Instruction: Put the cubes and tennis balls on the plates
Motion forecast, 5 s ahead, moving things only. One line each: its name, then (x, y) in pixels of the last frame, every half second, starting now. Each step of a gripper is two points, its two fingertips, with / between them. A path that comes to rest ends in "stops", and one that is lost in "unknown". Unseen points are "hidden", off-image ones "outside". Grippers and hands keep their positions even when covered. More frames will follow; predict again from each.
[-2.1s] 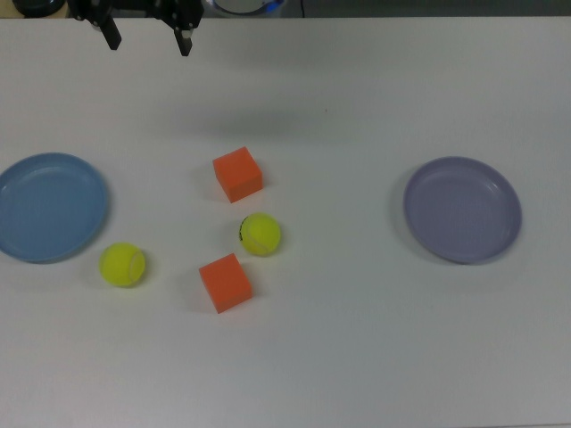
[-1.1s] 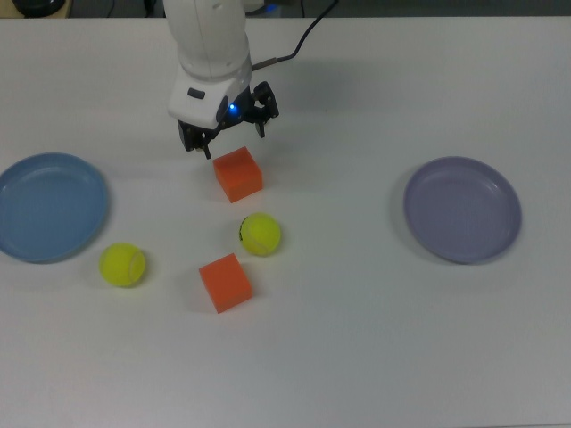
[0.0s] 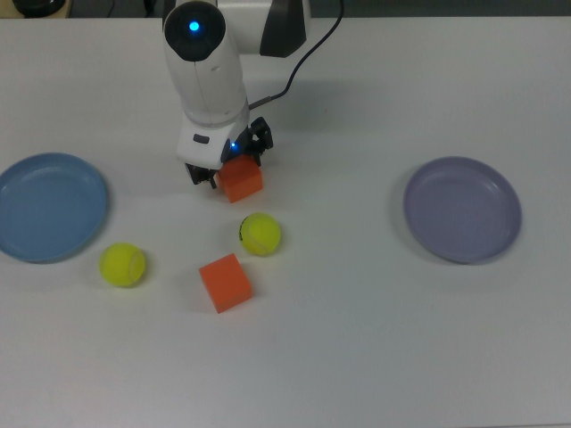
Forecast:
orange cube: (238, 175) (238, 179) (140, 164) (71, 174) (59, 203) (61, 209) stops
gripper: (213, 184)/(256, 163) (220, 185)/(250, 170) (118, 162)/(158, 155) (37, 182)/(76, 181) (42, 200)/(79, 200) (19, 194)/(74, 195) (36, 194)/(99, 188) (128, 241)/(189, 225) (176, 266)/(231, 242) (194, 292)/(246, 270) (210, 293)/(250, 276)

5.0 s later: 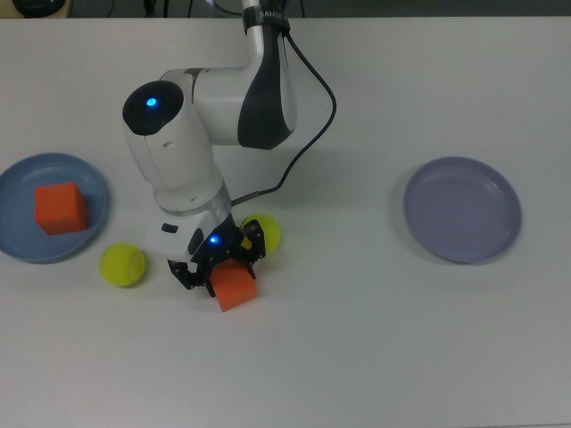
orange cube: (231, 283) (211, 260) (124, 214) (53, 181) (44, 184) (37, 187) stops
gripper: (212, 293)/(250, 277) (207, 287)/(243, 273) (77, 209)/(119, 203) (31, 185)/(69, 186) (21, 187)/(58, 189) (19, 188)/(56, 190) outside/(47, 166) (75, 208)/(140, 187) (88, 274)/(144, 248) (83, 268)/(137, 241) (90, 270)/(141, 242)

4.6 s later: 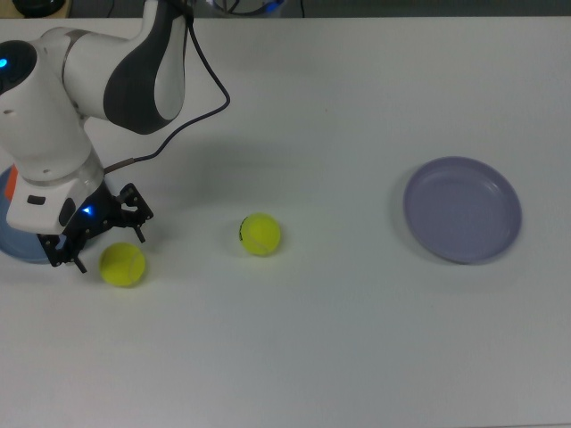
yellow tennis ball: (122, 265) (126, 264) (150, 252) (265, 211) (414, 169) (425, 180) (434, 189) (432, 184) stops
gripper: (84, 267)/(138, 240) (94, 271)/(143, 244) (111, 271)/(145, 250) (247, 218)/(283, 192) (396, 173)/(430, 159) (416, 188)/(448, 174) (418, 195)/(455, 178) (355, 210)/(410, 198) (250, 226)/(308, 224) (236, 227)/(291, 227) (233, 227)/(283, 228)

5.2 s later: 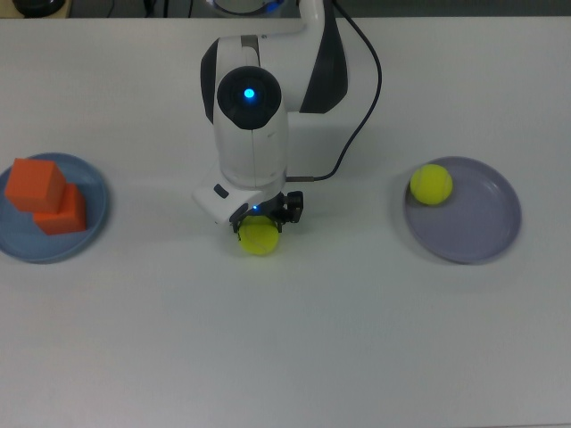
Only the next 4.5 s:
yellow tennis ball with black lettering: (258, 234) (312, 219) (409, 200) (431, 208) (461, 236) (482, 233) (488, 235) (484, 237) stops
gripper: (237, 229)/(277, 229) (282, 221)/(321, 216) (387, 203)/(422, 189) (409, 212)/(442, 197) (407, 212)/(453, 190) (319, 180)/(379, 171) (203, 148)/(266, 156) (200, 121)/(265, 130) stops

